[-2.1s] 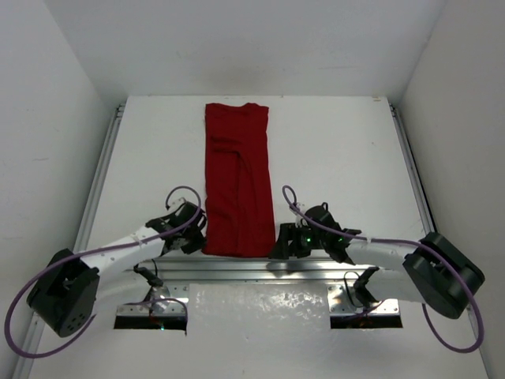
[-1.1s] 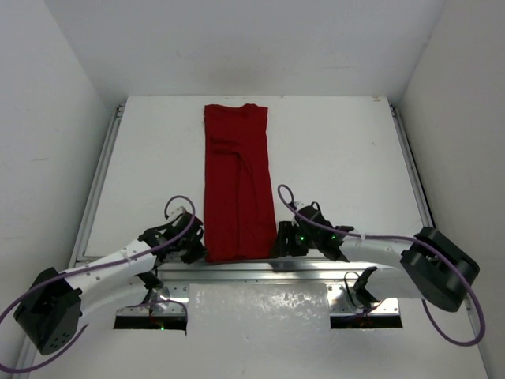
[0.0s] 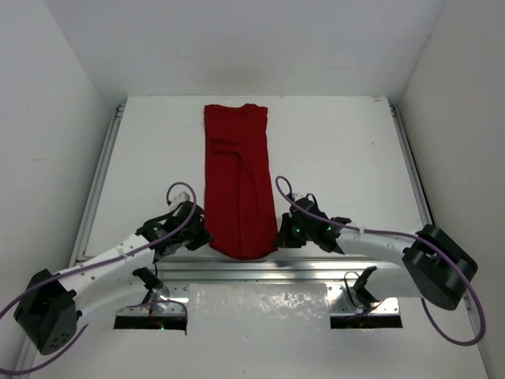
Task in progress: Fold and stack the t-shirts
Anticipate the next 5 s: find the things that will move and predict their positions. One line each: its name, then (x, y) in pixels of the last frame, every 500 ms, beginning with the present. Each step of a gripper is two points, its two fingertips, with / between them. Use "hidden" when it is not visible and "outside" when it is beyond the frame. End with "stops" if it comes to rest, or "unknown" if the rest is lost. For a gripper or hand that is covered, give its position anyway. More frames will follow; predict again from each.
red t-shirt: (238, 182) (238, 170) (237, 162) (237, 157) (237, 154) (237, 153) (237, 153) (239, 153) (249, 156) stops
robot's left gripper: (211, 239)/(211, 239) (212, 212)/(212, 212) (209, 183)/(209, 183) (210, 164)/(210, 164) (209, 156)/(209, 156) (208, 151)/(208, 151) (189, 153)/(208, 137) (220, 162)/(225, 159) (206, 167)/(222, 158) (241, 178)/(248, 175) (241, 198)/(242, 198)
robot's right gripper: (274, 244)/(274, 244) (270, 218)/(270, 218) (265, 187)/(265, 187) (262, 167)/(262, 167) (263, 155)/(263, 155) (264, 150)/(264, 150) (261, 141)/(273, 143) (241, 155)/(241, 155) (258, 162)/(258, 162) (277, 167)/(277, 167) (284, 197)/(284, 197)

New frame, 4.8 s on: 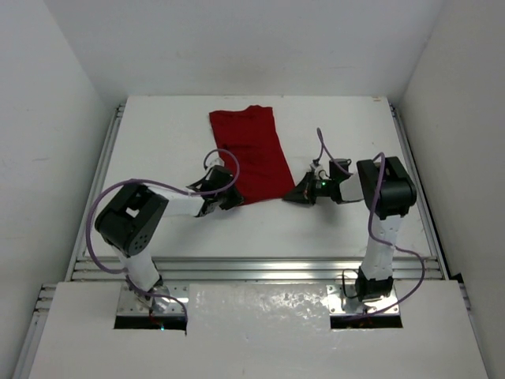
red t-shirt: (250, 156) (248, 157) (245, 161) (241, 167) (241, 167) (241, 167) (241, 167) (239, 169) (240, 169) (244, 174) (246, 170)
robot's left gripper: (242, 201)/(243, 200) (231, 199)/(232, 199) (224, 207)/(224, 206) (213, 219)/(220, 215) (193, 215)/(210, 205) (204, 210)/(213, 206) (207, 214)/(210, 213) (207, 215)/(207, 215) (211, 214)/(211, 214) (215, 212)/(215, 212) (214, 203)/(214, 203)
robot's right gripper: (284, 197)/(284, 197) (292, 206)/(292, 206) (277, 202)/(277, 202) (277, 212)/(278, 213) (277, 200)/(285, 204) (278, 207)/(286, 210) (278, 207)/(287, 210) (272, 206)/(284, 210) (273, 213)/(275, 214) (279, 219)/(279, 219) (280, 208)/(280, 208)

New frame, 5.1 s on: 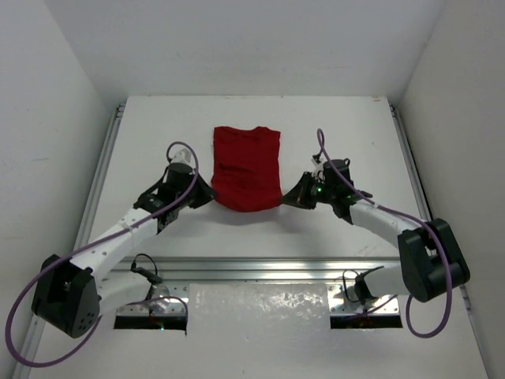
red t-shirt: (246, 169) (247, 157) (247, 157) (246, 153) (246, 147) stops
robot's left gripper: (215, 194)/(215, 194) (214, 165)/(214, 165) (217, 152)/(217, 152) (216, 130)/(216, 130) (217, 120)/(217, 120) (221, 118)/(221, 118) (221, 115)/(225, 111) (224, 97)/(226, 96) (232, 121)/(232, 121) (205, 113)/(216, 107) (208, 114)/(217, 111)
robot's right gripper: (281, 200)/(281, 200) (281, 167)/(281, 167) (281, 149)/(281, 149) (279, 132)/(279, 132) (279, 119)/(279, 119) (278, 128)/(278, 128) (278, 125)/(282, 130) (278, 112)/(278, 112) (265, 135)/(265, 135) (269, 134)/(271, 136) (281, 117)/(291, 121)

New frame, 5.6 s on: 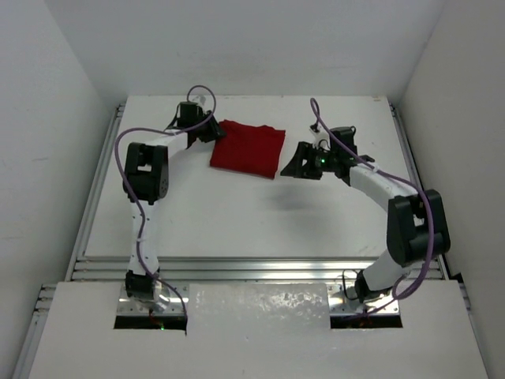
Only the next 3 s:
red t-shirt: (248, 149) (247, 163) (248, 166) (246, 168) (241, 167) stops
robot's left gripper: (224, 135)/(227, 134) (223, 162)/(223, 162) (224, 165)/(224, 165) (215, 169)/(215, 169) (196, 162)/(201, 158) (196, 158)/(197, 157) (161, 141)/(185, 127)
robot's right gripper: (282, 173)/(293, 175) (263, 179)/(273, 180) (247, 175)/(250, 176) (243, 189)/(244, 190) (245, 187)/(247, 187) (244, 188)/(250, 190) (284, 159)/(307, 154)

